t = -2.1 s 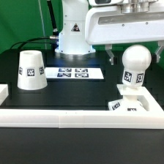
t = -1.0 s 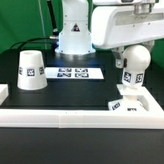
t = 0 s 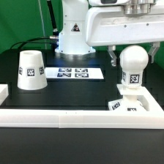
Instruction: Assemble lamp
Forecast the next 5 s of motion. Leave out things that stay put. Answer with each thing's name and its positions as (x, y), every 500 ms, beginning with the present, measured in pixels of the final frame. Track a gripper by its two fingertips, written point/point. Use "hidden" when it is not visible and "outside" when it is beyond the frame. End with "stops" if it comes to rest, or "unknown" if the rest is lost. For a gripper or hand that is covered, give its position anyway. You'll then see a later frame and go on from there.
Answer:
gripper: (119, 65)/(145, 63) (119, 64)/(147, 64) (123, 63)/(147, 66) (128, 62)/(148, 66) (124, 62)/(152, 66) (119, 65)/(153, 64) (118, 68)/(150, 64) (123, 70)/(148, 63) (125, 70)/(142, 63) (126, 69)/(141, 63) (123, 69)/(144, 64)

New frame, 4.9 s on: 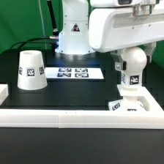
gripper: (124, 69)/(143, 64) (120, 68)/(146, 65) (118, 66)/(146, 67) (120, 65)/(145, 69) (122, 65)/(143, 70) (119, 65)/(148, 70) (118, 67)/(151, 67) (119, 69)/(150, 65) (122, 70)/(147, 64) (125, 71)/(142, 64) (126, 71)/(139, 64)

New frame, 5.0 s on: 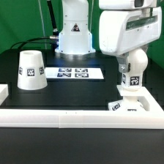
gripper: (126, 71)/(139, 64) (123, 70)/(143, 65) (119, 68)/(146, 67) (119, 66)/(147, 68) (122, 66)/(146, 71) (123, 65)/(147, 71) (120, 67)/(153, 70) (119, 69)/(152, 67) (122, 70)/(149, 65) (125, 71)/(145, 64) (129, 71)/(142, 64)

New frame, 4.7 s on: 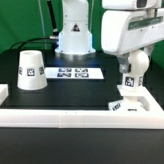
gripper: (127, 71)/(143, 64) (128, 70)/(142, 65) (124, 70)/(145, 66) (122, 68)/(149, 67) (121, 67)/(149, 69) (124, 65)/(148, 70) (124, 65)/(149, 70) (121, 66)/(154, 69) (121, 68)/(153, 67) (122, 70)/(149, 65) (125, 71)/(145, 64)

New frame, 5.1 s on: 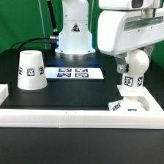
gripper: (125, 71)/(143, 64) (128, 71)/(140, 65) (125, 70)/(143, 65) (121, 68)/(147, 67) (120, 66)/(147, 68) (120, 65)/(146, 69) (115, 59)/(148, 62) (107, 41)/(140, 41) (71, 38)/(101, 39) (65, 45)/(94, 46) (64, 48)/(92, 49)

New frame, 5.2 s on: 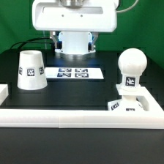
white conical lamp shade: (32, 71) (32, 71) (32, 71) (32, 71) (32, 71) (32, 71) (32, 71) (33, 70) (34, 69) (41, 65) (55, 55)
gripper: (61, 49)/(88, 50) (50, 49)/(77, 50) (51, 50)/(77, 50) (41, 51)/(66, 51) (34, 50)/(59, 50) (33, 54)/(57, 55) (33, 57)/(56, 58) (41, 58)/(48, 59) (44, 58)/(45, 58) (51, 54)/(53, 54) (67, 42)/(68, 42)

